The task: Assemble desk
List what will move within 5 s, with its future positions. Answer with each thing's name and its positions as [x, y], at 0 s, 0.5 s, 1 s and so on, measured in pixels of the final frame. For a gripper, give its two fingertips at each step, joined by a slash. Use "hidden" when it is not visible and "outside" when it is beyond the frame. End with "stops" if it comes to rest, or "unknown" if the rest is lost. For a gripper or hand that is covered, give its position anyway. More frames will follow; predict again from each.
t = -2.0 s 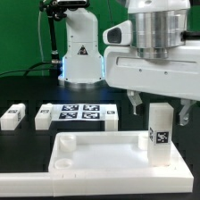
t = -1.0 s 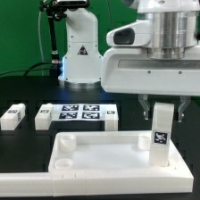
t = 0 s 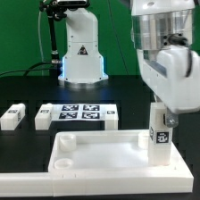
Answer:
gripper: [164, 118]/[170, 124] [166, 119]/[166, 126] [166, 120]/[165, 126] [177, 89]/[181, 97] [177, 91]/[182, 99] [166, 87]/[183, 93] [160, 89]/[189, 92] [141, 103]/[173, 105] [133, 107]/[166, 106] [107, 114]/[137, 112] [106, 111]/[135, 109]

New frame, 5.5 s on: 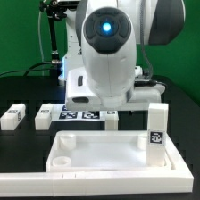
white desk leg: [111, 117] [111, 117] [111, 117] [111, 117] [109, 117] [109, 117] [101, 100] [88, 94] [79, 85] [79, 94] [79, 102]
gripper: [100, 114]/[127, 113] [96, 118]/[123, 118] [94, 120]/[121, 120] [96, 120]/[123, 121] [103, 121]/[116, 121] [103, 121]/[115, 121] [94, 101]/[107, 101] [84, 97]/[97, 97] [67, 78]/[81, 77] [69, 82]/[84, 80] [72, 80]/[89, 79]

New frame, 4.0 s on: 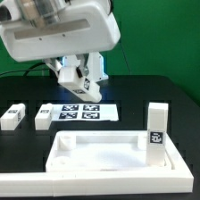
white desk leg: [79, 85] [79, 94] [79, 102] [74, 109] [63, 114] [61, 120] [59, 124] [60, 128] [60, 132] stops
gripper: [67, 78]/[81, 77] [69, 82]/[84, 80] [72, 80]/[89, 79] [68, 88]/[85, 88] [53, 91]/[70, 92] [53, 99]/[69, 100] [52, 102]/[69, 103] [53, 108]/[70, 109] [54, 112]/[70, 113] [47, 113]/[77, 115] [44, 112]/[81, 116]

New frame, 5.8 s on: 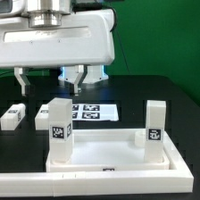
white desk leg: [155, 132] [155, 132] [155, 132] [158, 132] [158, 132] [158, 132] [158, 132] [158, 132] [158, 132] [158, 132] [159, 134]
white desk leg: [61, 132] [61, 132] [61, 132] [65, 132] [64, 133] [63, 135] [63, 135] [63, 135] [62, 135] stops
gripper: [34, 95]/[72, 95] [44, 104]/[82, 103] [50, 113]/[82, 113] [59, 113]/[73, 115] [61, 113]/[69, 118] [64, 114]/[62, 120] [61, 115]/[79, 122] [50, 119]/[83, 120] [50, 120]/[78, 120] [55, 119]/[68, 121] [64, 119]/[64, 124]

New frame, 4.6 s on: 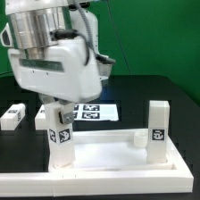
gripper: [55, 118]/[66, 122] [65, 119]/[64, 124] [55, 118]/[74, 124] [49, 120]/[79, 122] [48, 120]/[72, 120] [53, 119]/[65, 121] [61, 118]/[59, 124] [58, 118]/[66, 126] [54, 122]/[82, 127] [41, 126]/[81, 123] [53, 124]/[70, 125]

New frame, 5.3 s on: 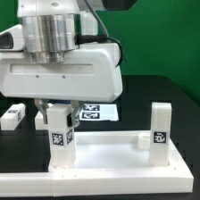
gripper: [54, 124]/[69, 125] [58, 122]/[63, 127] [66, 123]/[64, 129] [67, 122]/[62, 129] [70, 119]/[59, 133] [87, 98]/[79, 108] [89, 99]/[82, 109] [110, 93]/[110, 103] [110, 93]/[110, 104] [105, 115]/[107, 127] [108, 135]/[111, 148]

